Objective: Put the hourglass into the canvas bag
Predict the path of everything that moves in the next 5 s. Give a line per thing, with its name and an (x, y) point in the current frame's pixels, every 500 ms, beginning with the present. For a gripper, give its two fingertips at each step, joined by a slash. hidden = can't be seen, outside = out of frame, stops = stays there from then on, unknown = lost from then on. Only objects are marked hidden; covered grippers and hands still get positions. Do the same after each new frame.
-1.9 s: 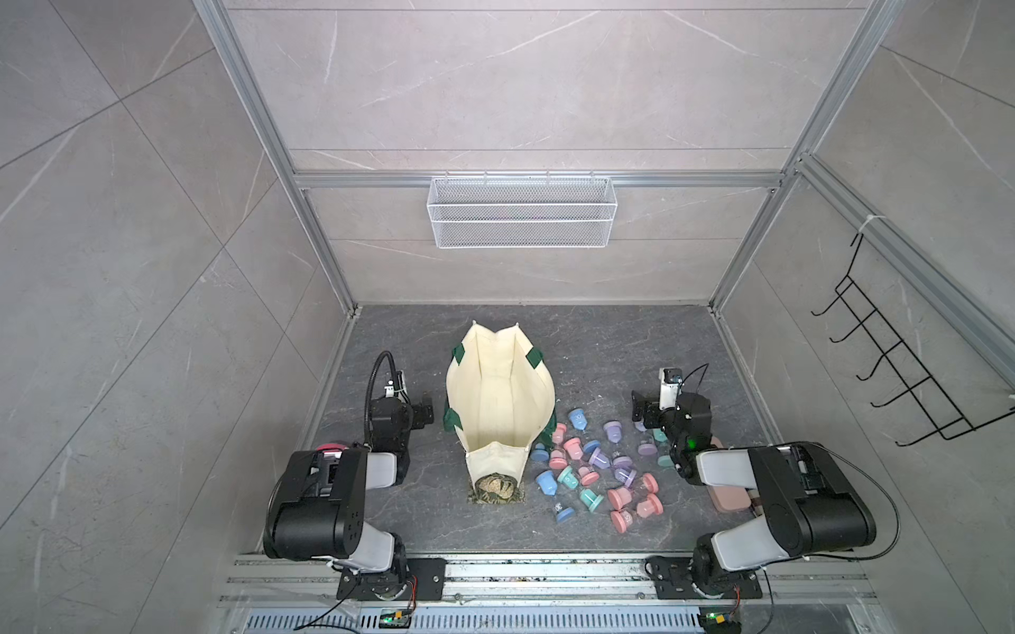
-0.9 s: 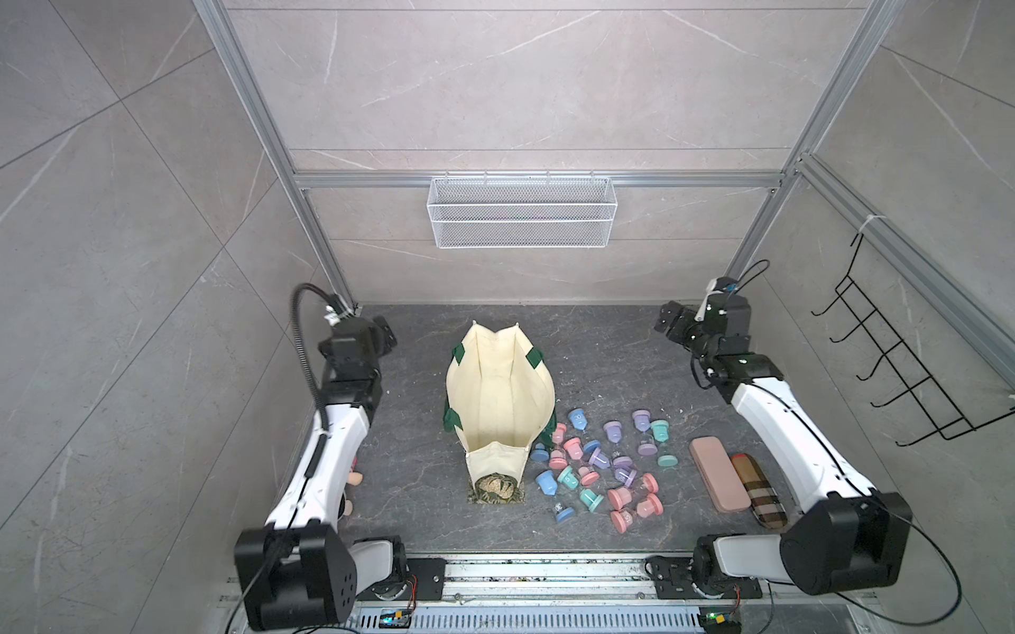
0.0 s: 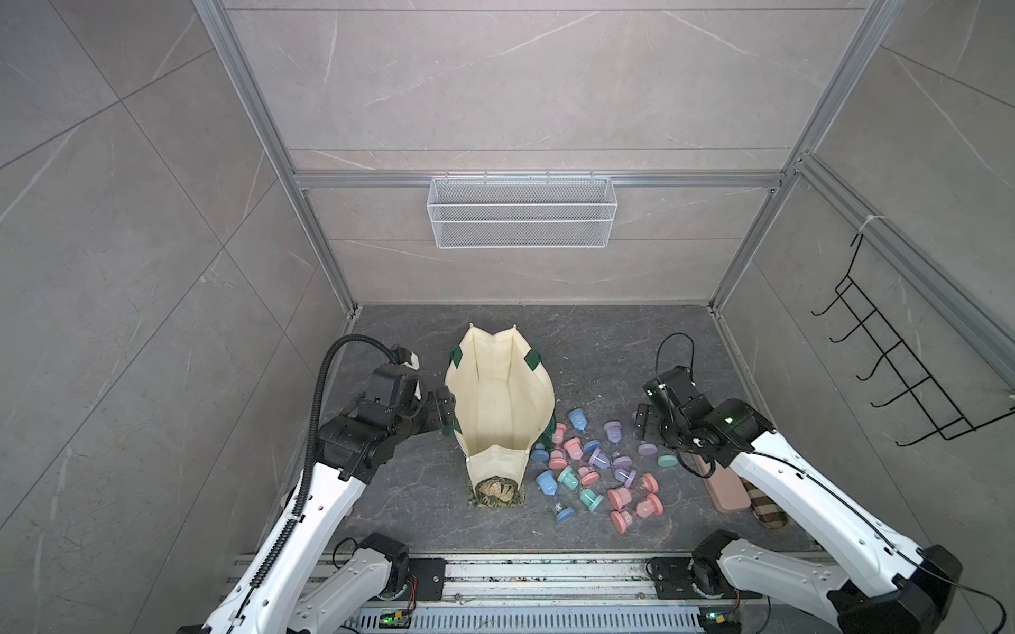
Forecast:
purple hourglass: (644, 433) (644, 433) (644, 433) (642, 433) (635, 431) (633, 421) (615, 375) (578, 382) (537, 404) (496, 426) (498, 434)
left gripper: (449, 396)/(452, 433) (450, 385)/(453, 418) (454, 382)/(457, 412) (462, 389)/(464, 418) (465, 394)/(466, 421) (457, 404)/(459, 422) stops
right gripper: (638, 437)/(641, 407) (636, 433)/(639, 404) (631, 433)/(634, 407) (625, 439)/(628, 414) (621, 435)/(624, 415) (621, 425)/(625, 408) (604, 397)/(605, 373) (565, 402)/(565, 378) (521, 416)/(523, 395) (477, 431)/(481, 412) (493, 431)/(494, 402)

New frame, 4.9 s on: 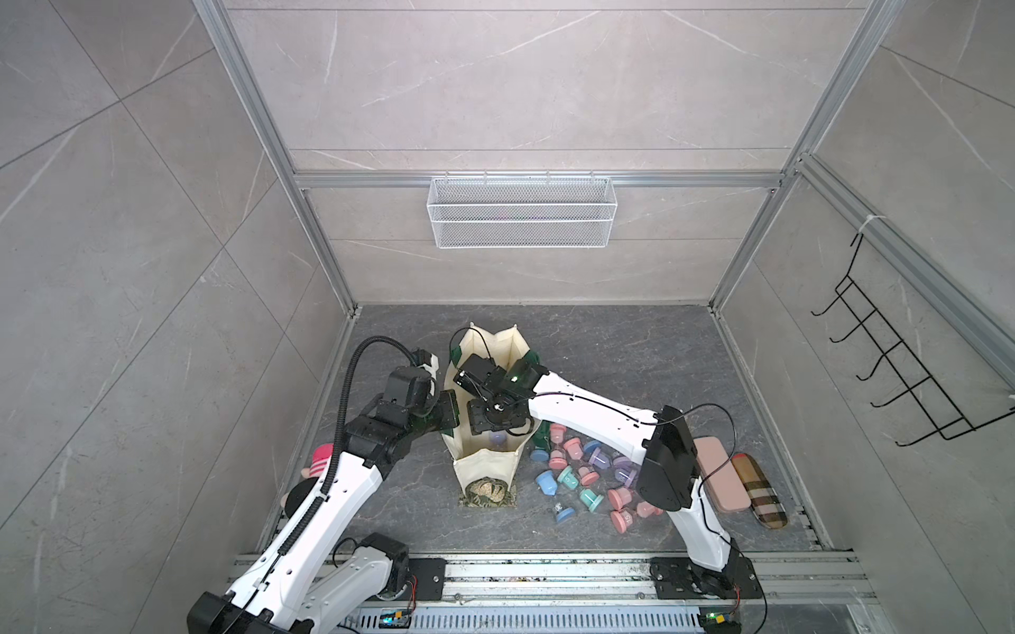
teal hourglass: hidden hidden (663, 444) (661, 444) (655, 443) (650, 441) (650, 438) (636, 410) (605, 382) (533, 380) hidden
right gripper: (474, 433)/(474, 404) (567, 424)/(571, 395) (632, 427)/(638, 401) (643, 441)/(651, 419) (640, 444)/(648, 424) (639, 444)/(645, 426) (640, 441)/(647, 424) (627, 420)/(632, 400) (593, 401)/(594, 381) (523, 400)/(523, 380) (494, 410)/(494, 389)

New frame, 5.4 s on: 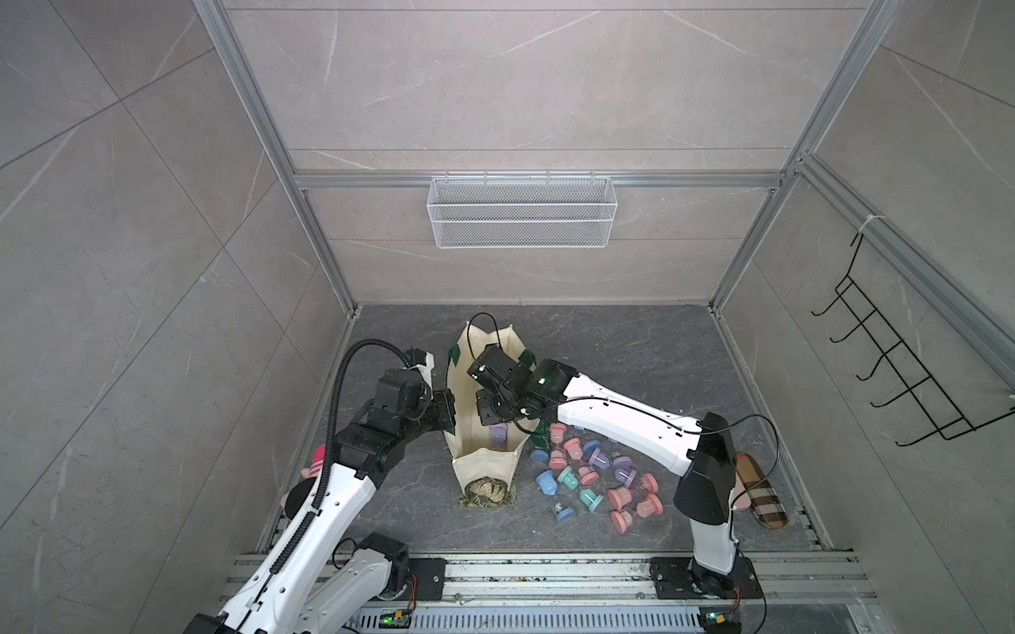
right gripper: (481, 418)/(481, 398) (479, 425)/(480, 406) (477, 432)/(478, 412) (477, 436)/(476, 409) (517, 414)/(512, 384) (581, 433)/(577, 405) (603, 447)/(598, 422) (604, 445)/(600, 421) stops

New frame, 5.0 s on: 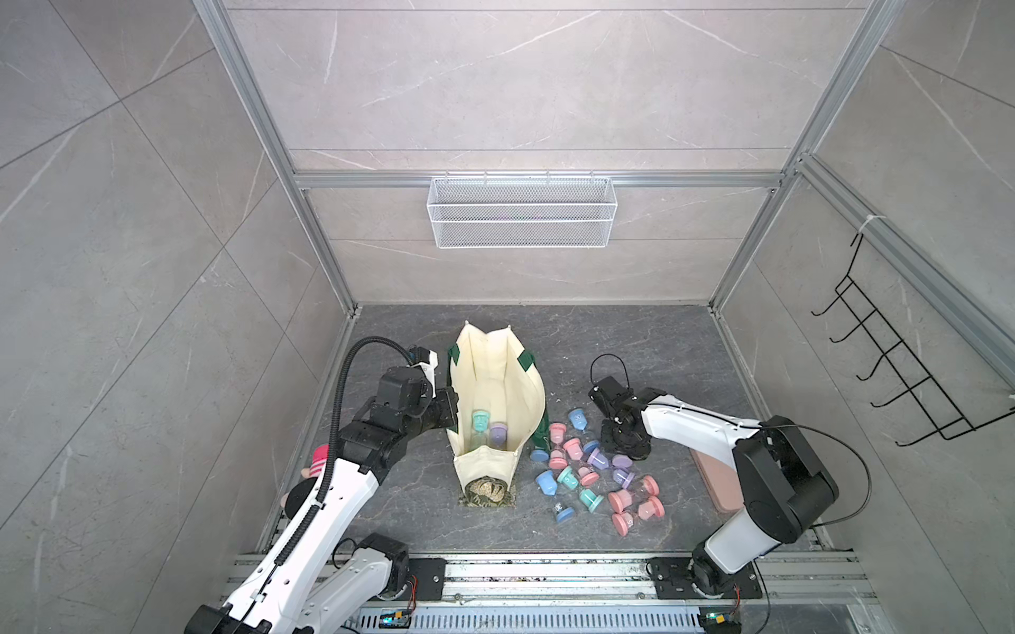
purple hourglass: (615, 444) (619, 434) (620, 415) (566, 379) (503, 391) (493, 409) (495, 416) (496, 423) stops
right gripper: (604, 445)/(606, 426) (611, 439)/(612, 420) (614, 423)/(617, 403) (565, 399)/(565, 374) (498, 409)/(495, 387) (484, 420)/(482, 399) (485, 425)/(483, 405) (485, 430)/(484, 411) (497, 420)/(495, 395) (509, 411)/(506, 380) (556, 429)/(551, 402)

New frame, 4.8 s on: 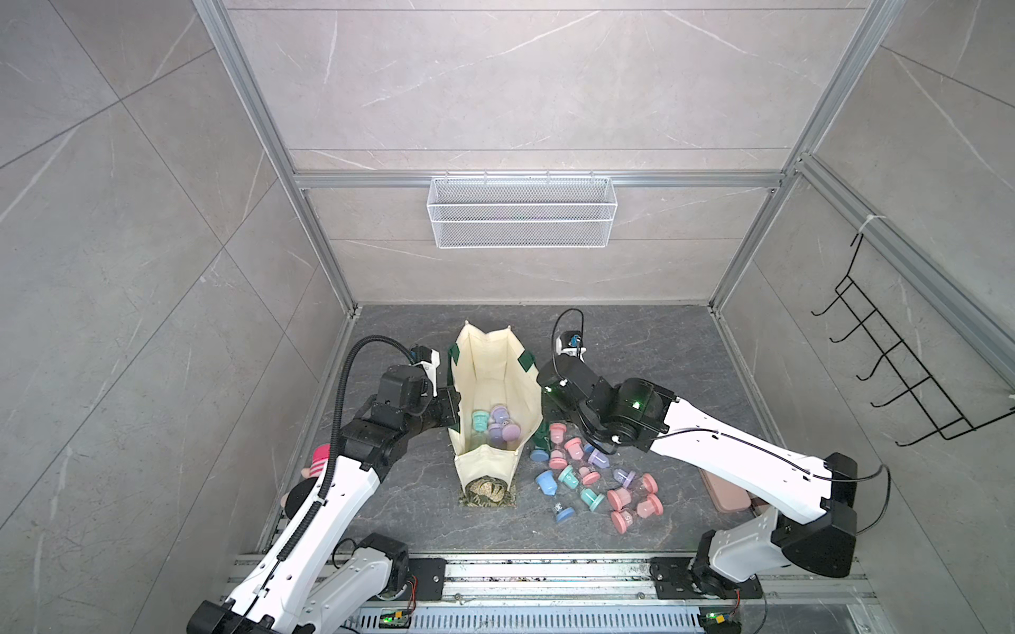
blue hourglass: (584, 433) hidden (584, 433) (584, 433) (585, 433) (585, 433) (588, 432) (593, 429) (604, 438) (602, 435) (596, 429)
right gripper: (549, 417)/(544, 387) (568, 447)/(561, 425) (577, 441)/(571, 414) (577, 441)/(576, 417) (577, 436)/(577, 415) (577, 434)/(577, 417) (579, 434)/(579, 416) (584, 432)/(584, 412) (592, 423)/(592, 396) (593, 424)/(594, 399) (586, 432)/(585, 411)

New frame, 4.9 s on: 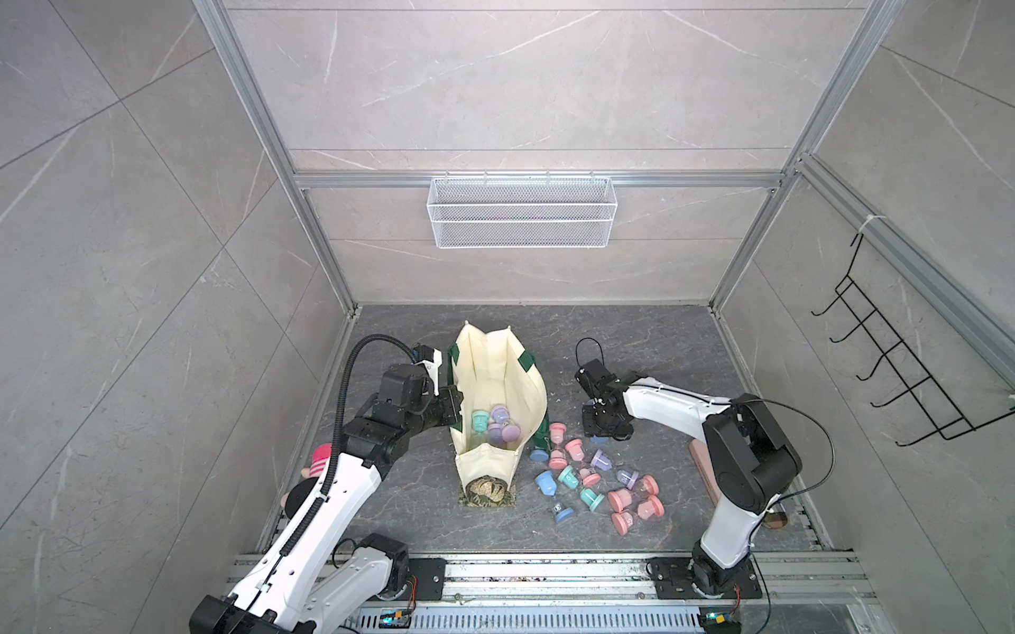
blue hourglass: (596, 430) (596, 424) (595, 403) (571, 384) hidden hidden hidden hidden hidden hidden (490, 430)
right gripper: (587, 433)/(585, 411) (586, 429)/(586, 410) (587, 416)/(587, 397) (557, 409)/(555, 387) (516, 418)/(514, 397) (484, 425)/(481, 405) (485, 428)/(482, 408) (485, 430)/(482, 408) (484, 432)/(481, 408) (485, 432)/(482, 404) (508, 423)/(503, 393)

